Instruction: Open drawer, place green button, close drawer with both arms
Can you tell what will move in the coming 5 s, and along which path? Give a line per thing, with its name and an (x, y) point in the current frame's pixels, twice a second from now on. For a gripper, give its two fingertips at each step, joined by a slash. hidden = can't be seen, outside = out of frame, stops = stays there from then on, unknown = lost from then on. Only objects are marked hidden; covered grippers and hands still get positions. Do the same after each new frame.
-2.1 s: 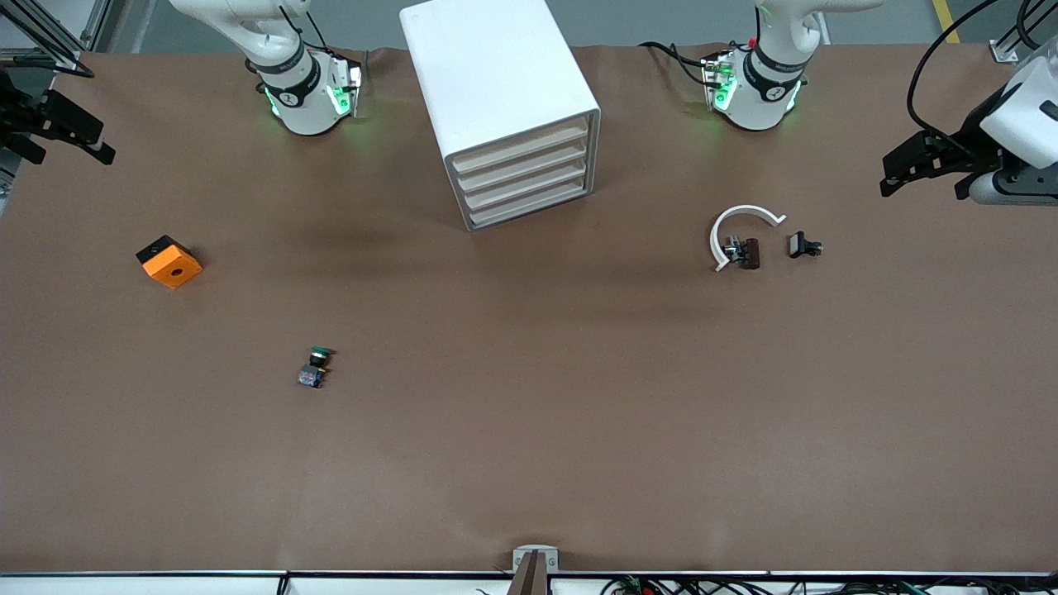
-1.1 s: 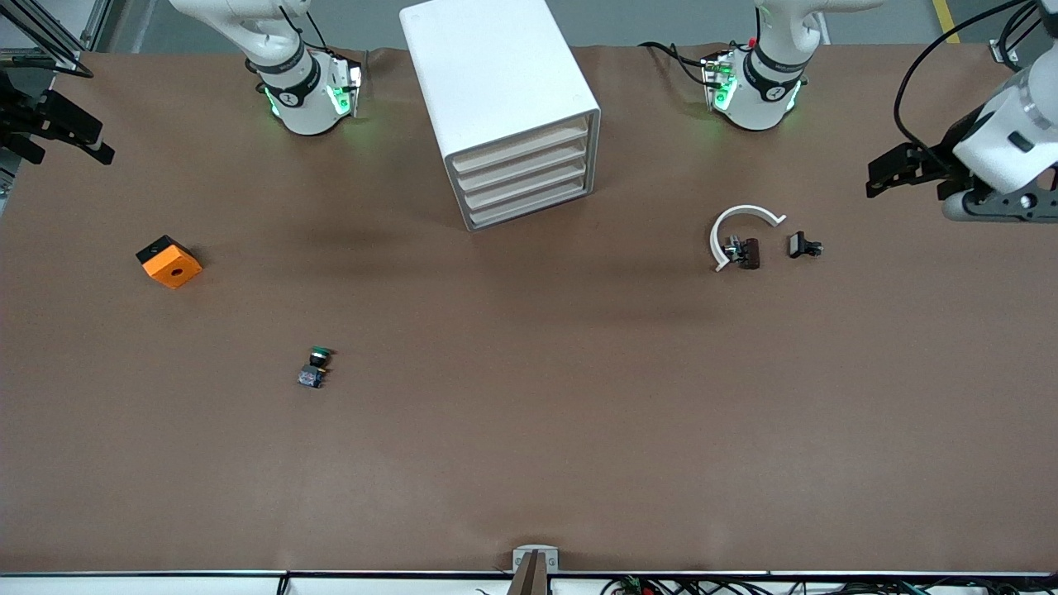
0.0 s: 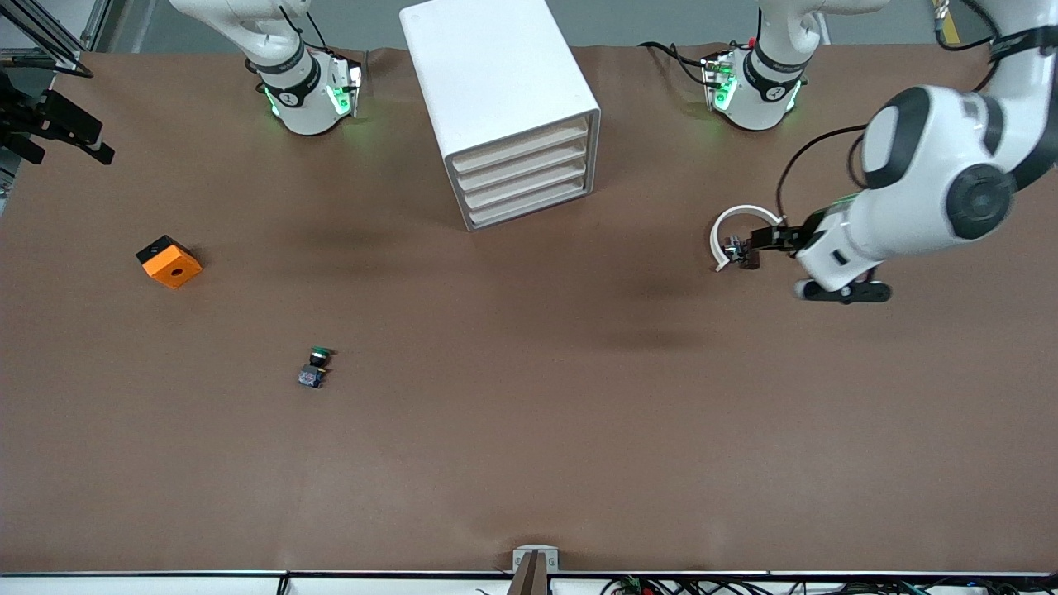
robot's left gripper: (755, 246)/(805, 247) (669, 255)/(716, 248) (605, 237)/(645, 212) (570, 231)/(598, 192) (551, 226)/(565, 184) (565, 225)/(569, 192) (561, 208)/(562, 180) (553, 191)/(553, 169) (550, 175)/(550, 156) (550, 167)/(550, 159) (552, 172)/(552, 169)

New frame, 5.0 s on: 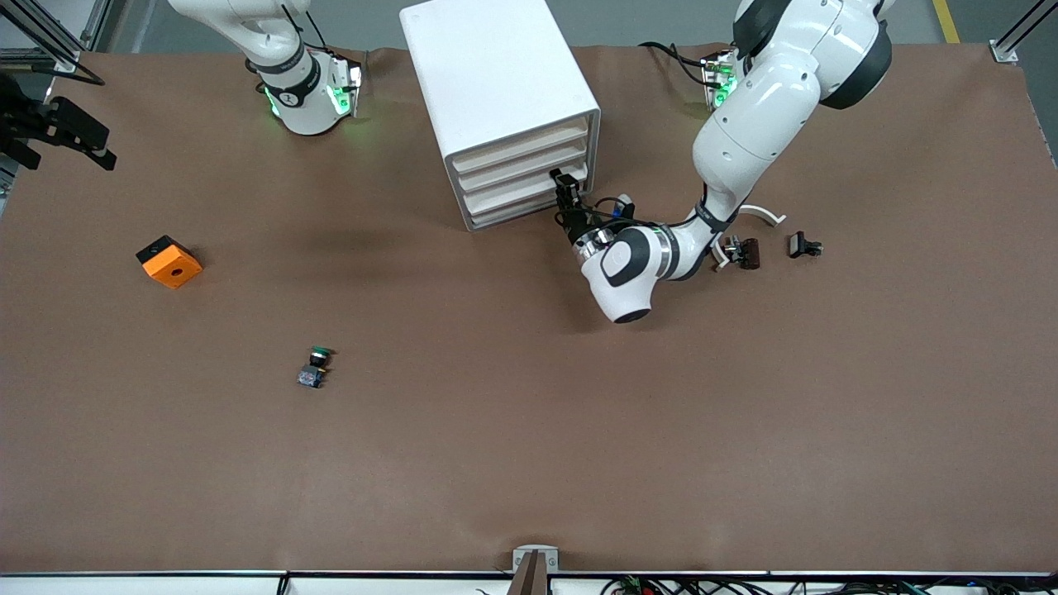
white drawer: (512, 145) (519, 165) (526, 186) (533, 206) (538, 219) (541, 230) stops
green push button: (314, 367) (314, 367) (314, 367) (314, 367) (314, 367) (314, 367) (314, 367) (314, 367) (315, 367) (316, 367) (335, 346)
robot's left gripper: (552, 173)/(552, 169) (554, 190)/(554, 188) (558, 214)/(558, 211) (568, 240)/(568, 236) (576, 251)/(576, 247) (576, 262)/(576, 245) (584, 283)/(588, 249) (603, 307)/(622, 265) (652, 329)/(683, 296) (667, 313)/(705, 299) (666, 315)/(707, 309)
robot's right gripper: (41, 164)/(111, 164) (81, 233)/(144, 235) (86, 257)/(144, 260) (139, 284)/(189, 295) (214, 313)/(258, 328) (251, 341)/(291, 357) (281, 352)/(317, 370) (296, 358)/(331, 374) (299, 360)/(332, 375) (310, 366)/(325, 373) (314, 348)/(329, 357)

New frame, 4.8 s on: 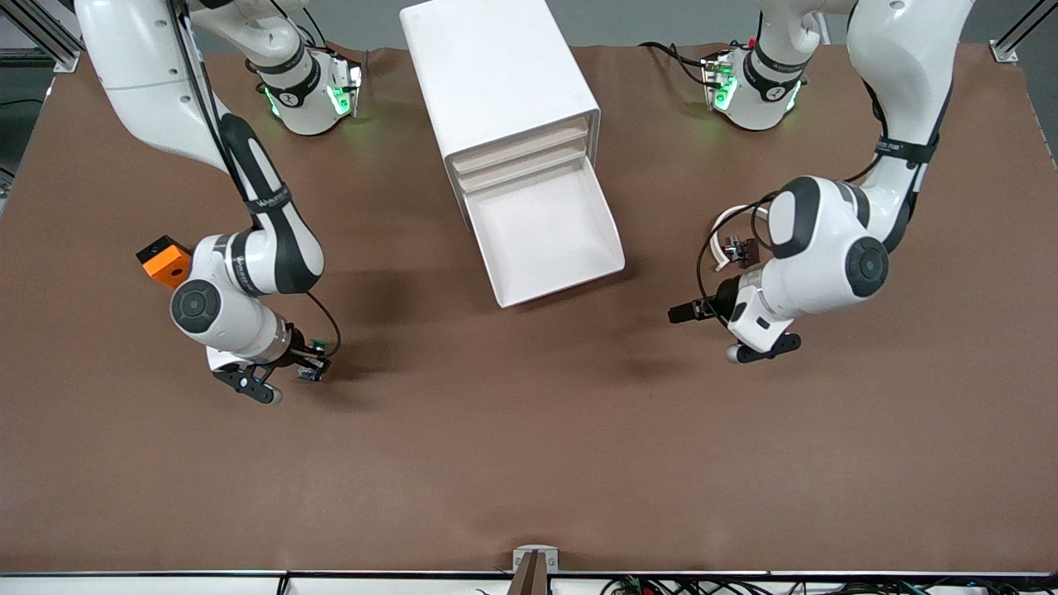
green push button: (314, 362) (366, 323) (422, 283) (475, 249) (498, 241) (516, 244) (528, 251) stops
robot's left gripper: (672, 318)/(710, 309) (653, 314)/(695, 311) (640, 322)/(684, 317) (632, 333)/(676, 326) (630, 335)/(674, 327) (629, 335)/(673, 327) (620, 336)/(662, 327) (610, 334)/(652, 325) (600, 333)/(643, 323) (598, 332)/(640, 323) (590, 328)/(632, 318)
robot's right gripper: (308, 359)/(324, 367) (353, 324)/(367, 337) (423, 274)/(435, 291) (478, 236)/(487, 253) (499, 224)/(505, 242) (518, 235)/(523, 252) (532, 240)/(536, 258) (536, 241)/(540, 258) (535, 244)/(539, 261) (524, 235)/(532, 269) (508, 220)/(528, 260)

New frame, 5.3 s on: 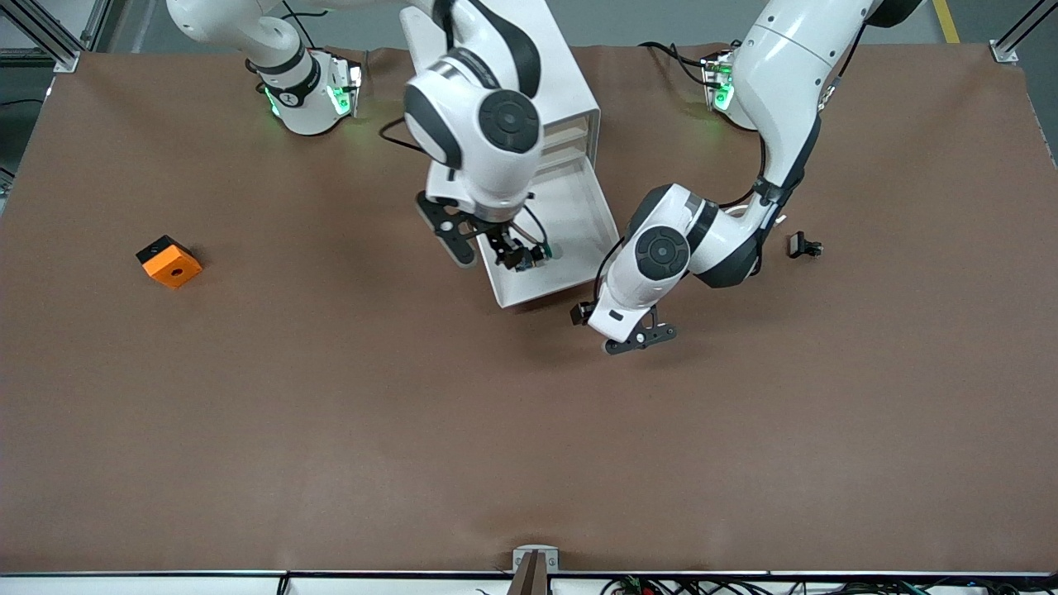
white drawer: (542, 235) (542, 233) (535, 219) (526, 187) (520, 167) (514, 151) stops
green push button: (529, 256) (528, 255) (522, 241) (513, 208) hidden hidden hidden hidden hidden hidden hidden
robot's left gripper: (583, 320)/(625, 309) (573, 307)/(615, 295) (548, 281)/(589, 269) (526, 249)/(566, 235) (516, 222)/(554, 208) (505, 210)/(543, 194) (501, 205)/(539, 188) (518, 252)/(558, 232) (615, 272)/(664, 252) (725, 222)/(782, 216) (838, 195)/(900, 196)
robot's right gripper: (465, 218)/(497, 258) (348, 229)/(395, 262) (194, 248)/(253, 267) (70, 242)/(134, 248) (52, 233)/(116, 237) (57, 233)/(122, 235) (23, 226)/(93, 230) outside/(73, 218) (3, 189)/(78, 192) (8, 186)/(77, 189) (12, 174)/(79, 178)

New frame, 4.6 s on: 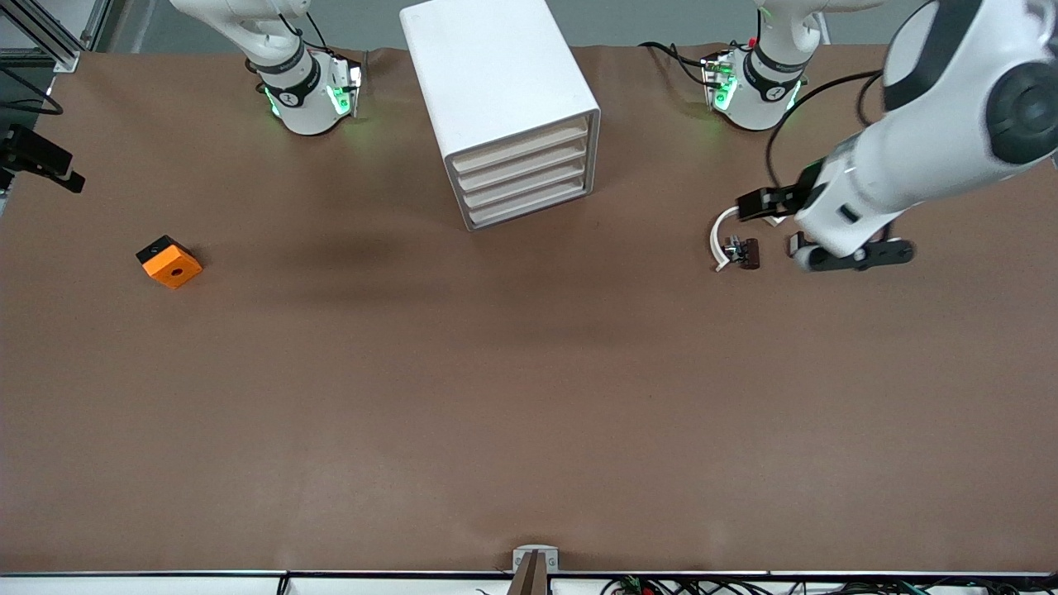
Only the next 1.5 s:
robot's left gripper: (741, 216)/(800, 211) (852, 198)/(913, 199) (877, 240)/(941, 239) (882, 238)/(948, 237)

